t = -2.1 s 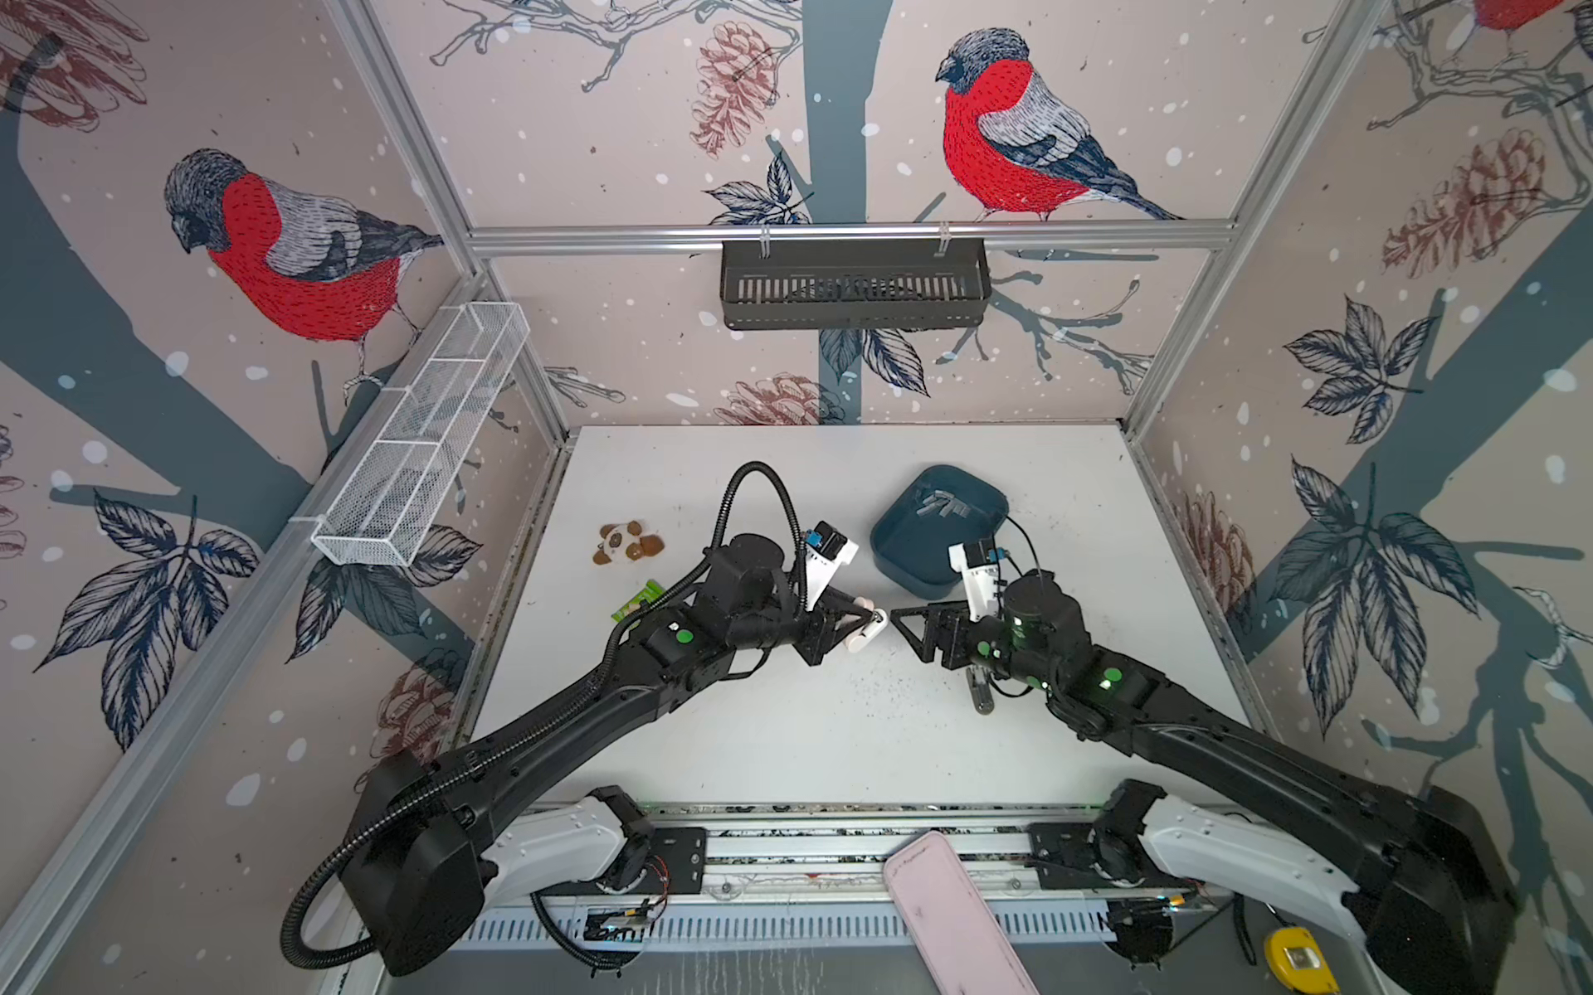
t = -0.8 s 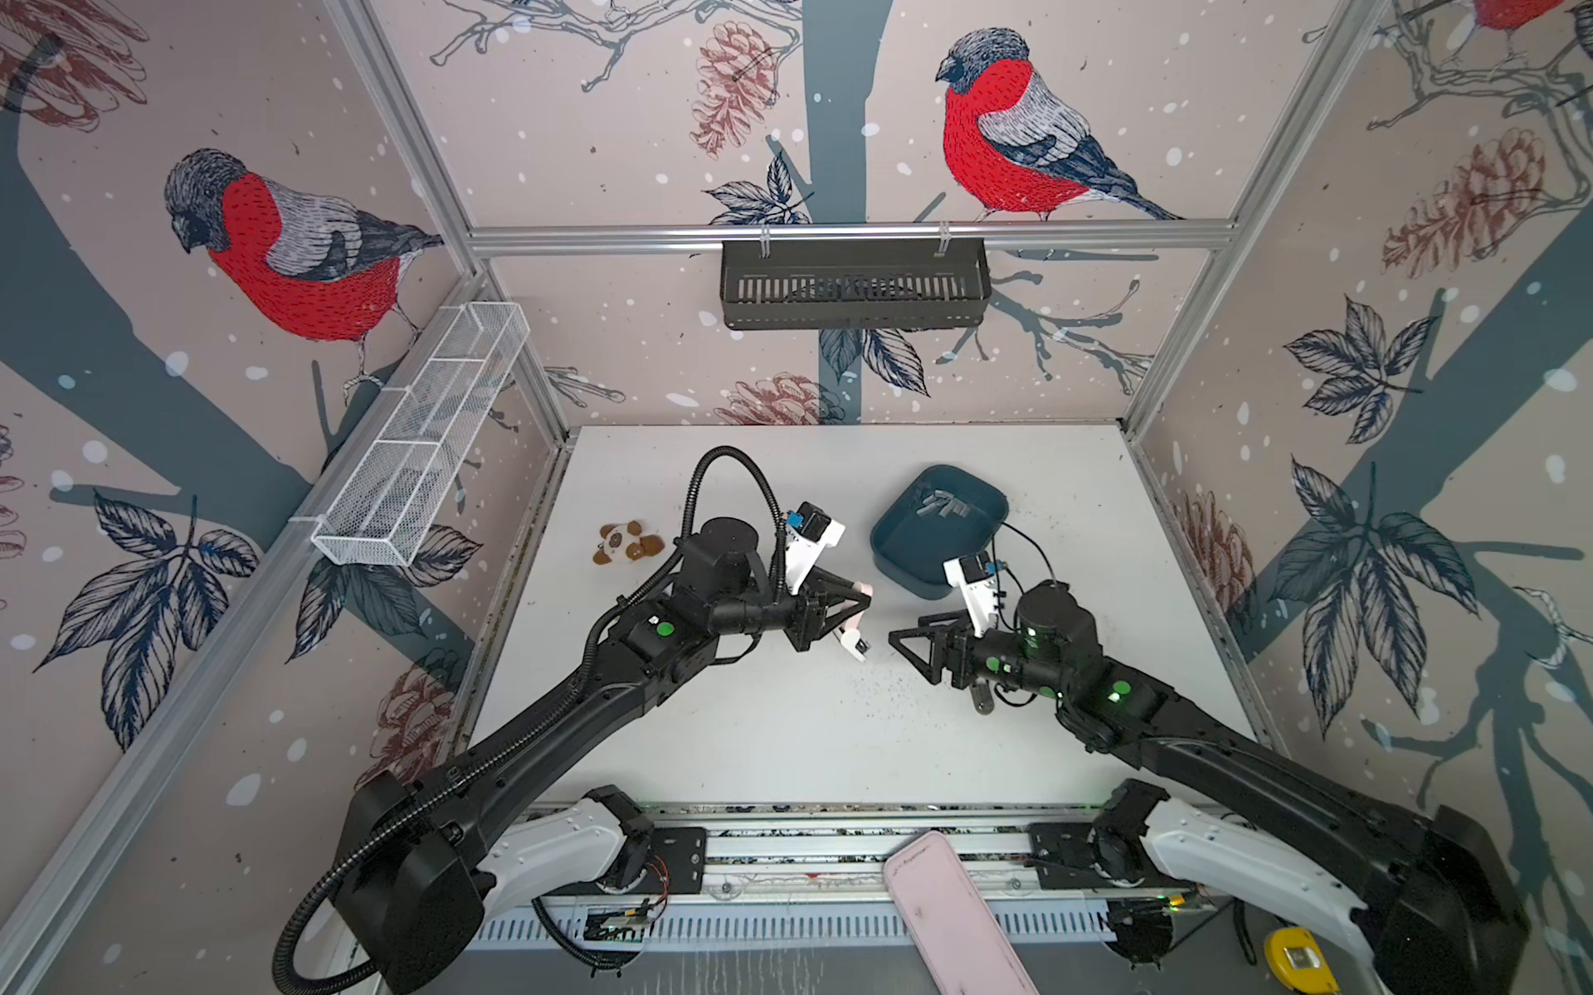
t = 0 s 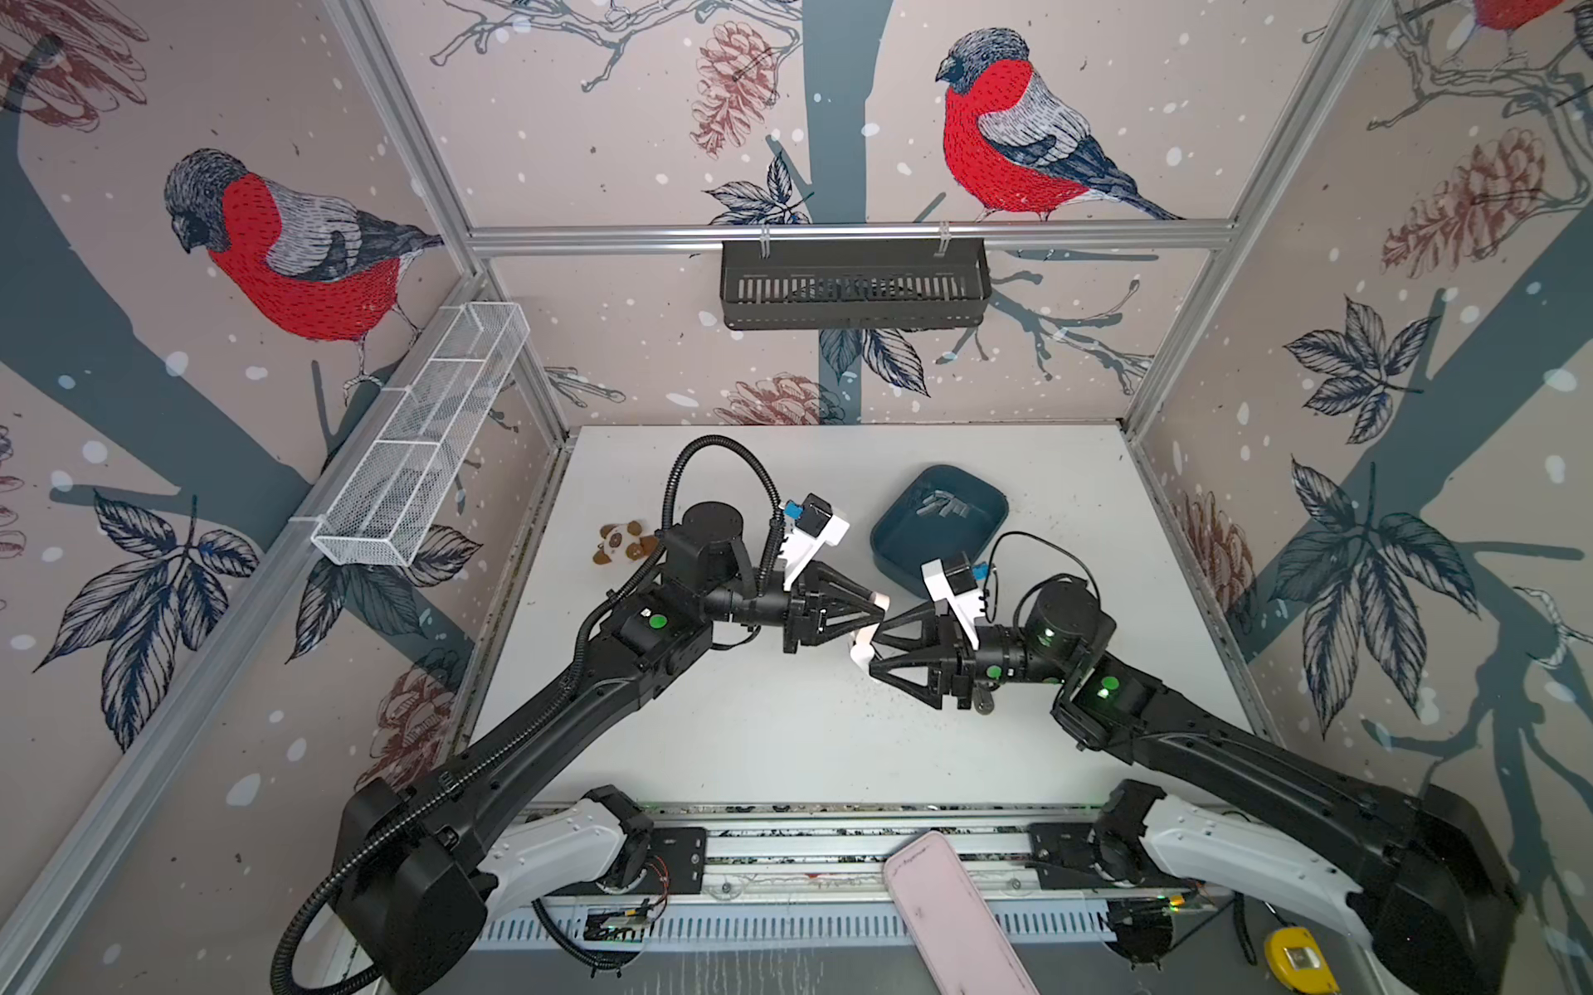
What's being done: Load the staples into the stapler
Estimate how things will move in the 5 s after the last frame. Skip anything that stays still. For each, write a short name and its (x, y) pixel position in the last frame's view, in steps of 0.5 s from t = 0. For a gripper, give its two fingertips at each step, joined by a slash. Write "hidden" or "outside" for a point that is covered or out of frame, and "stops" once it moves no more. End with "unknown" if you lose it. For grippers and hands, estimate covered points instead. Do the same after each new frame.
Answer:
pink stapler: (866, 639) (869, 642) (871, 639) (893, 643) (911, 647) hidden hidden (871, 679) stops
left gripper: (886, 604)/(881, 617) (889, 604)/(884, 617) (871, 580)/(879, 627) (832, 578)/(861, 623) (799, 578)/(844, 618) (784, 586)/(830, 614) (763, 607)/(805, 613) (757, 596)/(808, 621) (757, 592)/(812, 627) stops
right gripper: (869, 664)/(874, 629) (859, 654)/(866, 642) (861, 652)/(866, 642) (882, 657)/(892, 649) (897, 668)/(911, 661) (883, 695)/(896, 688) (866, 696)/(881, 692) (902, 696)/(917, 692) (949, 691)/(967, 687) (969, 687)/(986, 684) (956, 689)/(971, 686)

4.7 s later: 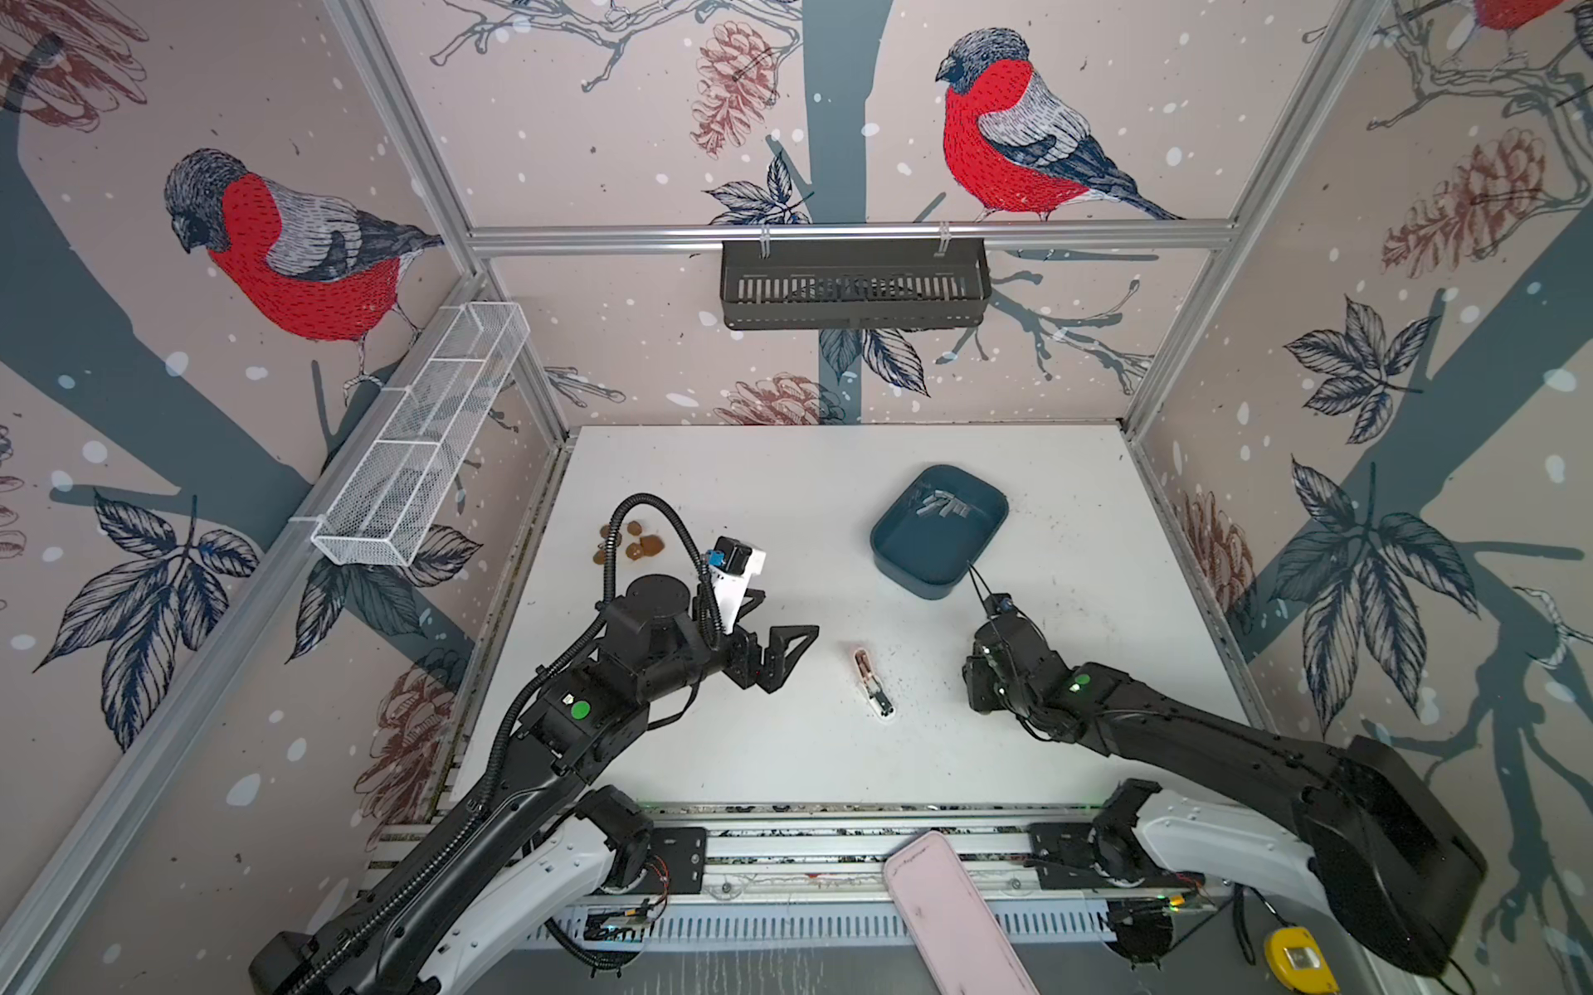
teal tray of staples: (938, 530) (938, 530) (938, 530) (938, 530) (938, 530) (938, 530) (938, 530) (938, 530) (938, 530) (934, 535) (911, 555)
staple strip: (941, 502) (941, 502) (941, 502) (941, 502) (941, 502) (941, 502) (941, 502) (941, 502) (941, 502) (937, 507) (919, 528)
left gripper: (764, 595)/(819, 629) (768, 595)/(821, 633) (770, 597)/(821, 635) (772, 597)/(822, 637) (777, 595)/(826, 631) (802, 575)/(844, 598) (867, 534)/(878, 552) (892, 520)/(892, 540) (896, 523)/(886, 542) (888, 529)/(881, 544) (860, 547)/(853, 562)
right gripper: (968, 687)/(983, 684) (948, 690)/(963, 688) (918, 695)/(933, 692) (900, 697)/(915, 692) (906, 696)/(926, 691) (922, 675)/(951, 668) (966, 633)/(1011, 632) (997, 620)/(1042, 624) stops

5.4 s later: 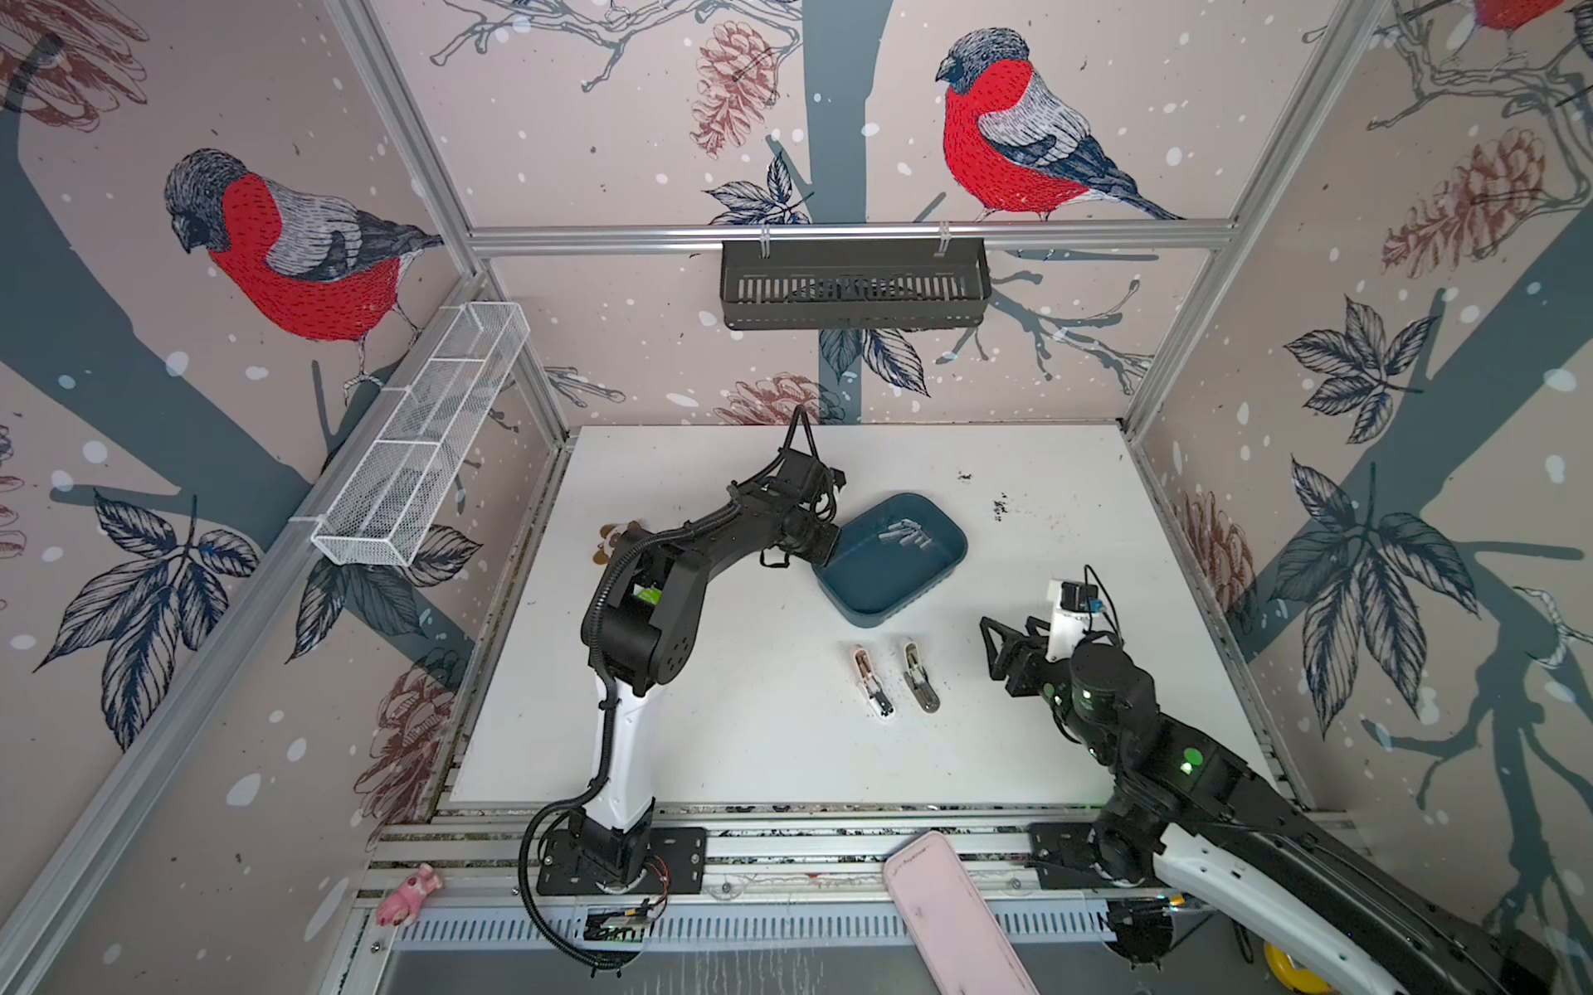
left gripper: (836, 545)/(829, 560) (819, 547)/(811, 562) (824, 517)/(821, 542) (871, 500)/(866, 525) (900, 519)/(889, 539) (906, 527)/(893, 546) stops

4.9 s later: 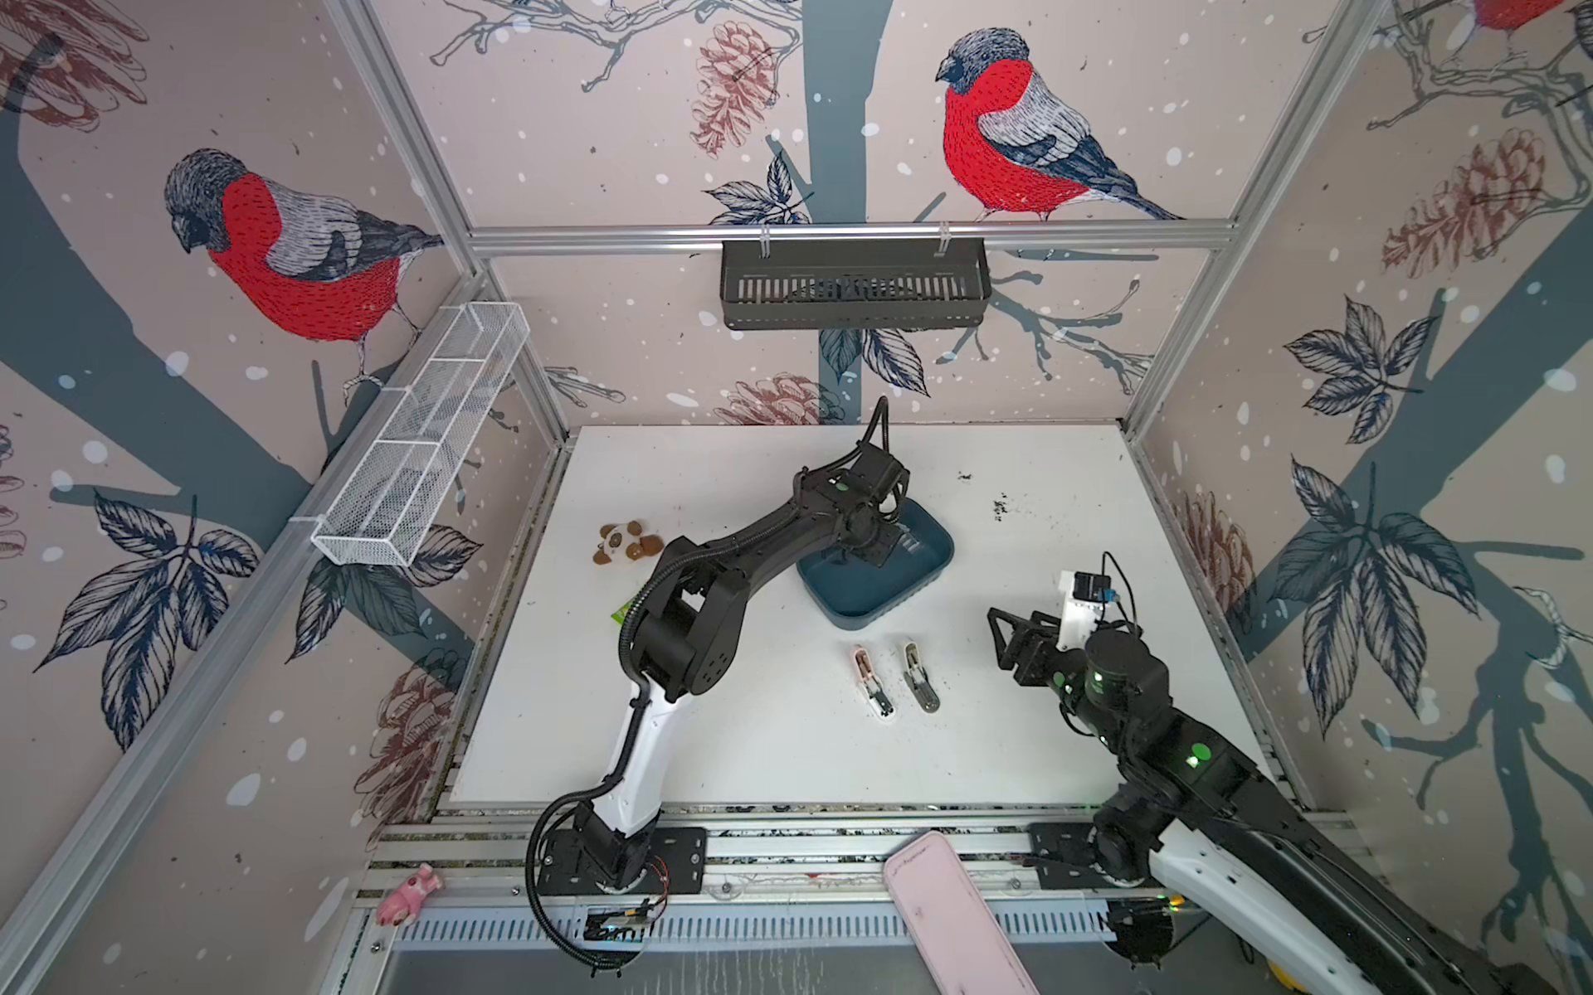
staple strip: hidden (896, 540) (914, 530) (939, 520) (950, 520) (953, 520) (953, 520) (953, 527) (926, 612) hidden hidden
left gripper: (899, 535)/(894, 545) (897, 537)/(894, 543) (912, 528)/(911, 534) (937, 517)/(937, 525) (949, 519)/(949, 527) (953, 520)/(953, 527) (953, 520)/(953, 529) (940, 520)/(946, 537) (868, 553)/(896, 580) (840, 592)/(882, 627) (835, 595)/(880, 636)
right gripper: (988, 609)/(1033, 612) (969, 582)/(1001, 580) (962, 551)/(980, 545) (960, 526)/(969, 518) (954, 518)/(960, 511) (951, 515)/(956, 508) (951, 515)/(956, 507) (953, 526)/(958, 520) (924, 612)/(931, 607) (921, 665)/(926, 660) (920, 681)/(925, 676)

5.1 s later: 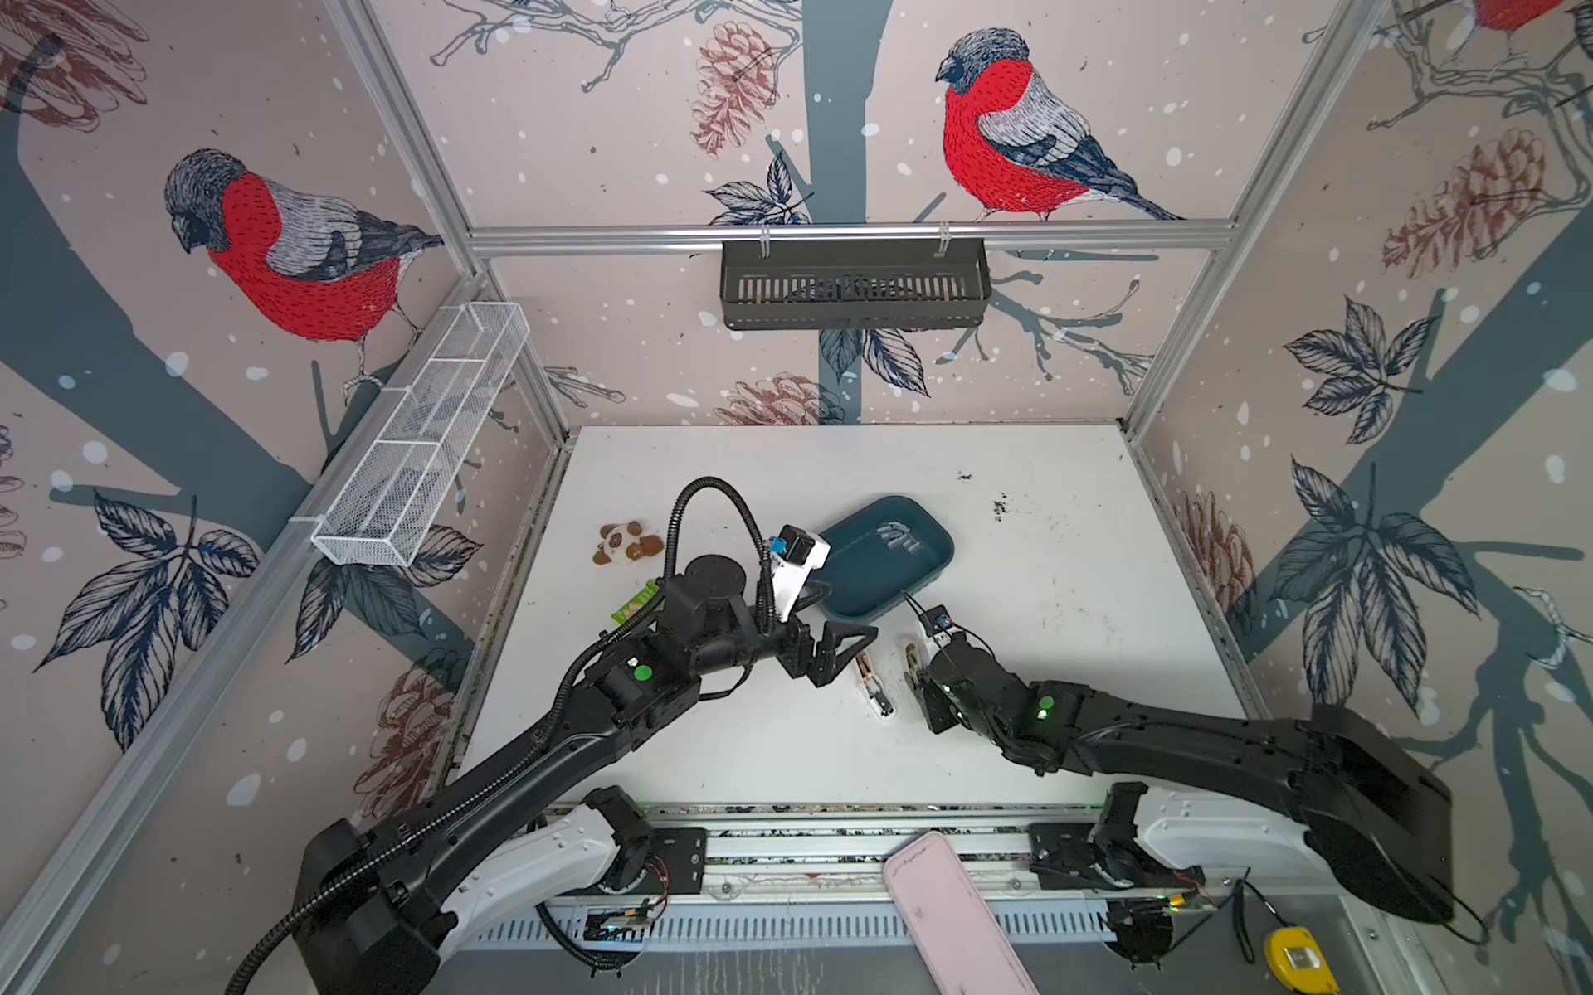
left gripper: (834, 592)/(879, 634) (834, 592)/(881, 634) (834, 592)/(881, 634) (835, 592)/(881, 634) (836, 592)/(881, 634) (836, 592)/(884, 634) (851, 627)/(891, 649) (874, 602)/(890, 621) (890, 532)/(877, 561) (907, 529)/(891, 550) (908, 540)/(892, 556)
right gripper: (919, 684)/(923, 679) (916, 684)/(921, 679) (916, 686)/(921, 681) (916, 687)/(921, 682) (916, 687)/(921, 682) (916, 687)/(921, 682) (926, 679)/(933, 674) (945, 660)/(952, 655) (971, 604)/(976, 599) stops

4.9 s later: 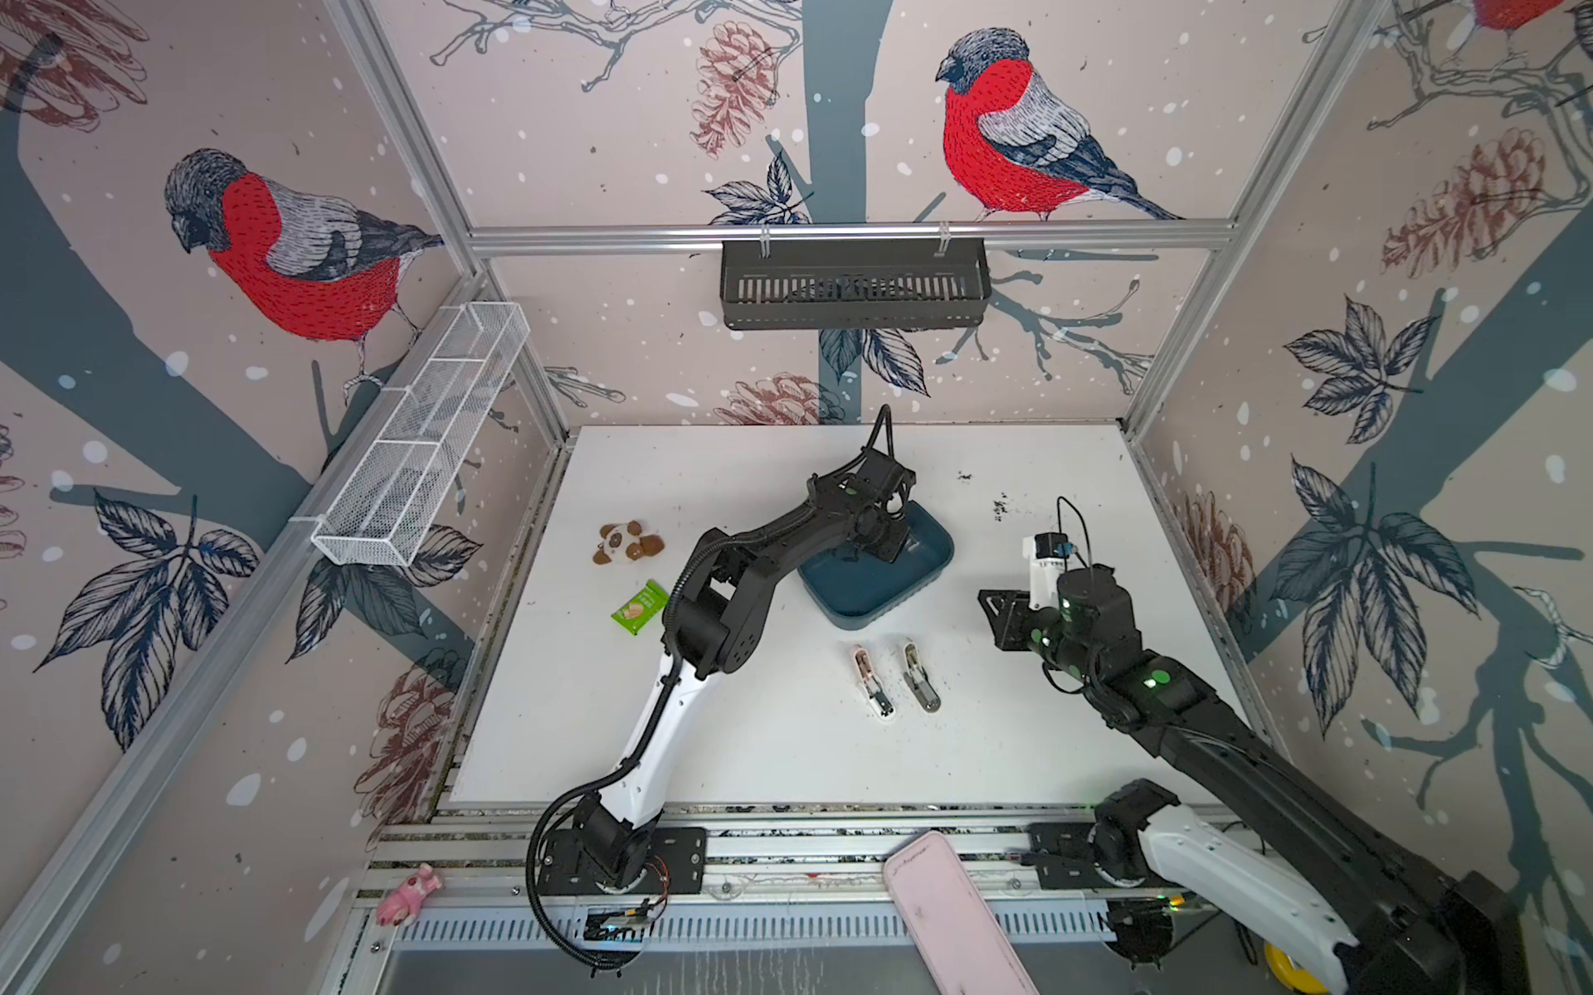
left gripper: (908, 540)/(891, 557) (905, 542)/(895, 553) (904, 542)/(896, 552) (894, 539)/(888, 549) (899, 525)/(896, 532) (911, 510)/(909, 517) (913, 508)/(911, 515) (913, 507)/(911, 515) (907, 505)/(911, 523) (843, 555)/(871, 580) (794, 602)/(838, 628)
right gripper: (978, 595)/(983, 590) (980, 596)/(985, 591) (982, 599)/(987, 594) (970, 581)/(975, 575) (936, 525)/(941, 517) (919, 502)/(925, 495) (912, 500)/(917, 493) (907, 498)/(912, 491) (906, 496)/(911, 490) (892, 558)/(898, 553) (879, 629)/(887, 624)

